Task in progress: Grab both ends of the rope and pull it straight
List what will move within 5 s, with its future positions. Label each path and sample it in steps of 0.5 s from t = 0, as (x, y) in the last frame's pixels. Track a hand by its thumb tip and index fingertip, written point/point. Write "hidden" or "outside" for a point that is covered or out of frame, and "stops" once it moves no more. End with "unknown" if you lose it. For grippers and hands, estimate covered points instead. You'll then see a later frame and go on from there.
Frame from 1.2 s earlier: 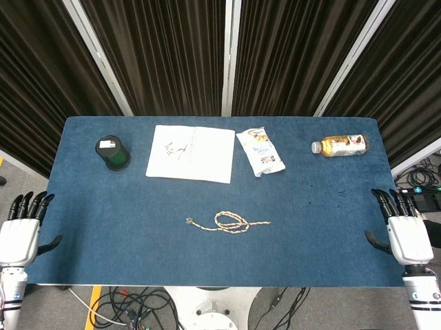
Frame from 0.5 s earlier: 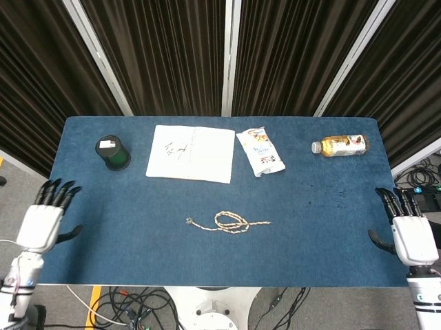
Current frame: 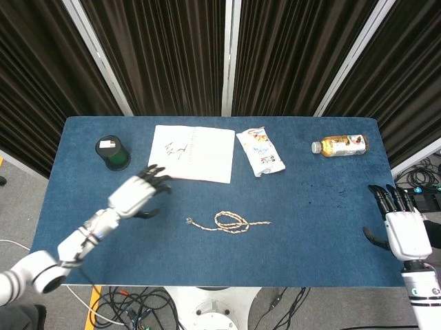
beige braided rope: (229, 223) (229, 223) (229, 223) (229, 223) (228, 222) (226, 222) (221, 223) (220, 223) (220, 223) (219, 222) (219, 214)
left robot hand: (159, 210)/(170, 191) (192, 223)/(201, 214) (195, 224)/(202, 219) (195, 224)/(201, 221) (191, 223)/(196, 220) (183, 223)/(189, 219) (172, 223)/(177, 220) (170, 224)/(175, 220) (170, 224)/(175, 221) (165, 221)/(171, 218) (146, 211)/(152, 207)
right robot hand: (364, 228)/(369, 186) (365, 227)/(370, 185) (365, 229)/(371, 187) (366, 229)/(372, 188) (352, 223)/(350, 190) (324, 216)/(315, 195) (267, 218)/(260, 212) (259, 224)/(254, 219) (258, 224)/(254, 220) (264, 219)/(260, 215) (289, 210)/(285, 207)

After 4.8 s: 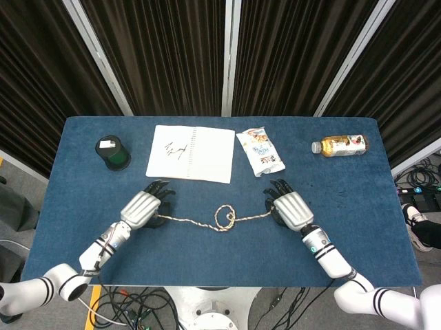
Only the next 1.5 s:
beige braided rope: (218, 220) (220, 206) (218, 206) (217, 212)
left robot hand: (158, 217)/(164, 213) (129, 204)/(134, 199) (114, 202)/(120, 197) (113, 207)/(117, 201)
right robot hand: (274, 212)/(269, 209) (313, 207)/(309, 204) (328, 211)/(325, 208) (323, 214)/(320, 210)

